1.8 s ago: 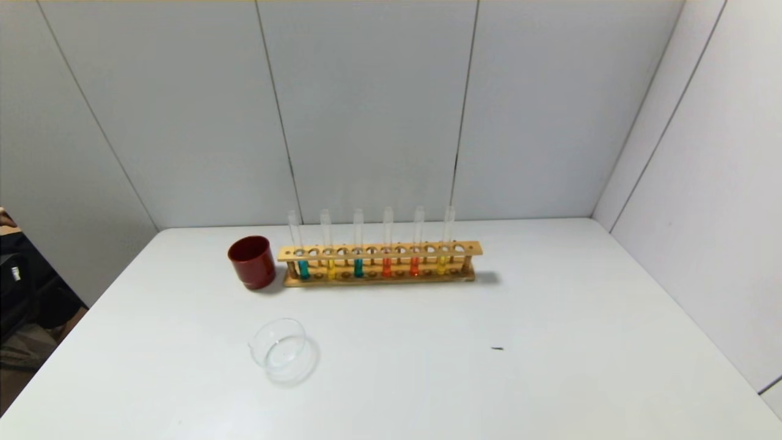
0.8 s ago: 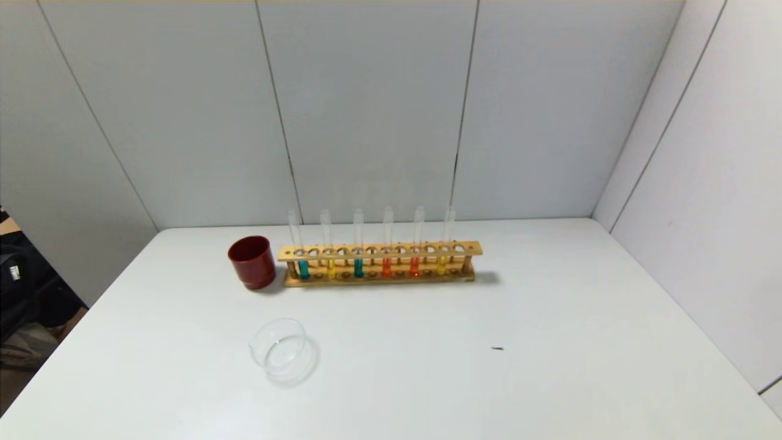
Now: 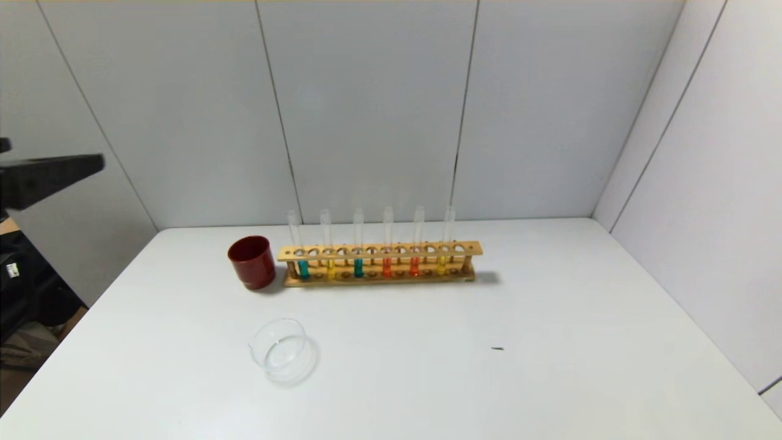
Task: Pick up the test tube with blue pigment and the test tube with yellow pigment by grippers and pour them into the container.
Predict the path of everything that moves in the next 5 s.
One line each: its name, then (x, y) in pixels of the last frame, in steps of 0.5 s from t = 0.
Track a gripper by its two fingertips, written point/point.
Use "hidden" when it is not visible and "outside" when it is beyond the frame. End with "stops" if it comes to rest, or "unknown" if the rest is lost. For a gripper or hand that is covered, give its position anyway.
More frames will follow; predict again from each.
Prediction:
test tube with blue pigment: (298, 246) (298, 246) (298, 246) (298, 246) (298, 246) (298, 246) (295, 230) (288, 205) (250, 189) (216, 208) hidden
robot's left gripper: (30, 137)/(115, 147) (174, 149)/(230, 155) (229, 180)/(275, 186) (264, 204)/(306, 211) (275, 210)/(314, 217) (295, 218)/(309, 221) (302, 215)/(309, 216) (288, 164)/(295, 166) (243, 142)/(252, 146) (225, 187)/(233, 194) (223, 224)/(228, 235)

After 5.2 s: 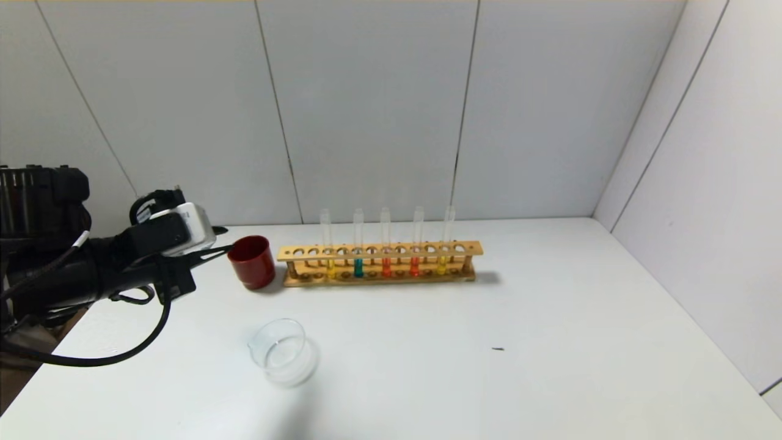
test tube with blue pigment: hidden hidden (211, 265) (220, 261) (230, 257) (238, 256) (243, 260) stops
robot's left gripper: (222, 230)/(227, 241) (214, 245)/(218, 256) (230, 254)/(234, 265) (242, 247)/(246, 257) (252, 247)/(255, 257) (263, 252)/(265, 261) (267, 260)/(267, 270) (269, 264)/(268, 272) stops

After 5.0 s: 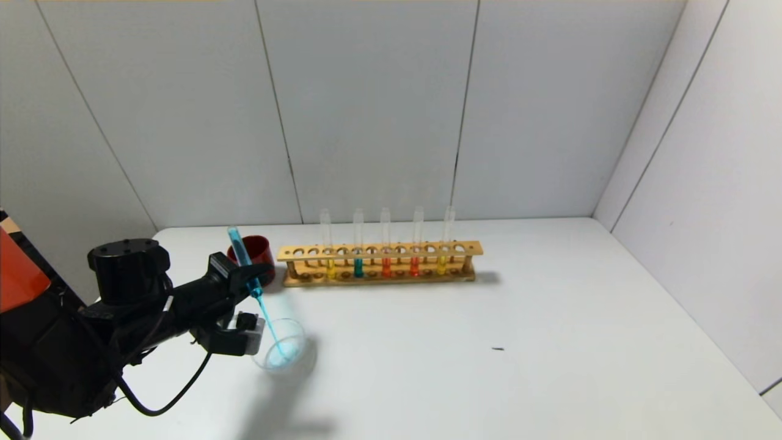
test tube with blue pigment: (246, 260) (249, 263) (248, 258) (250, 255) (250, 250) (248, 243) (243, 236) (236, 230) (229, 220) (221, 210) (214, 200)
robot's left gripper: (269, 267)/(267, 275) (272, 268)/(270, 276) (271, 266)/(269, 273) (276, 263)/(274, 270) (274, 264)/(271, 271) (271, 256)/(268, 262) (266, 247)/(261, 252) (262, 244)/(258, 249) (189, 203)/(193, 213) (179, 178)/(192, 182) (210, 164)/(221, 165)

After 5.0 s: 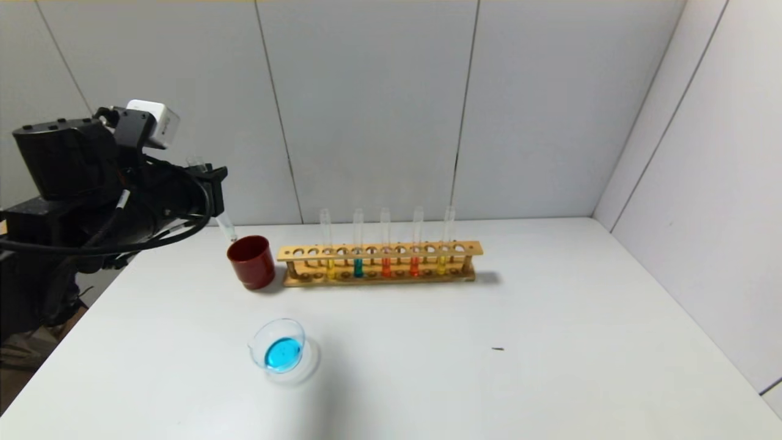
test tube with blue pigment: (214, 200) (227, 216) (240, 231) (249, 245) (254, 255) (257, 259) (257, 259) (257, 259) hidden hidden hidden
robot's left gripper: (210, 164)/(221, 165) (224, 176)/(233, 177) (240, 198)/(248, 199) (247, 212)/(256, 213) (237, 212)/(268, 217) (224, 199)/(271, 207) (210, 166)/(262, 178) (245, 196)/(297, 216) (271, 210)/(321, 233) (292, 210)/(339, 225) (314, 216)/(336, 223)

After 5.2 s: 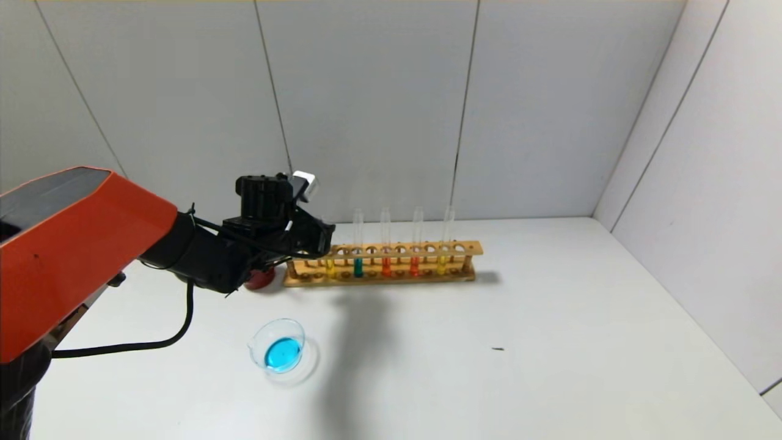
test tube with yellow pigment: (329, 244) (327, 241) (317, 205) (284, 198) (248, 207) (239, 233) (239, 262) (234, 286) (227, 295) (234, 293) (243, 289)
robot's left gripper: (324, 219)/(334, 222) (327, 220)/(334, 222) (320, 177)/(328, 179) (299, 133)/(308, 136) (249, 184)/(256, 191) (251, 214)/(256, 224) (252, 258)/(254, 269) (252, 276)/(253, 288) (239, 289)/(238, 301) (252, 291)/(250, 302) (262, 290)/(260, 300)

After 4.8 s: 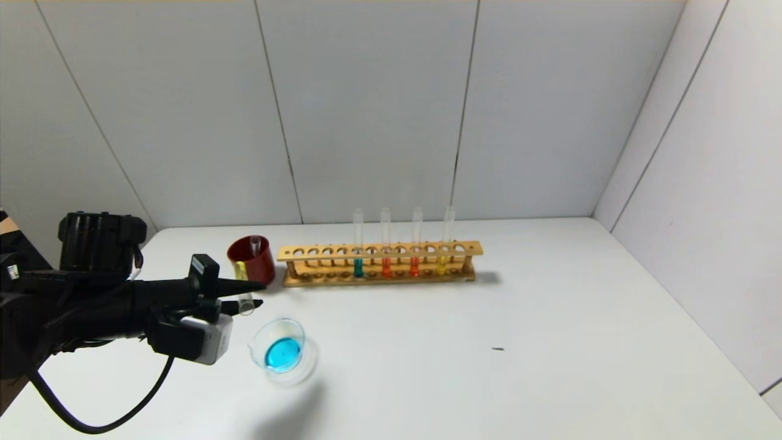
test tube with yellow pigment: (243, 288) (243, 291) (250, 280) (251, 277) (250, 277) (249, 276) (249, 271) (248, 271) (247, 271) (252, 274) (257, 270)

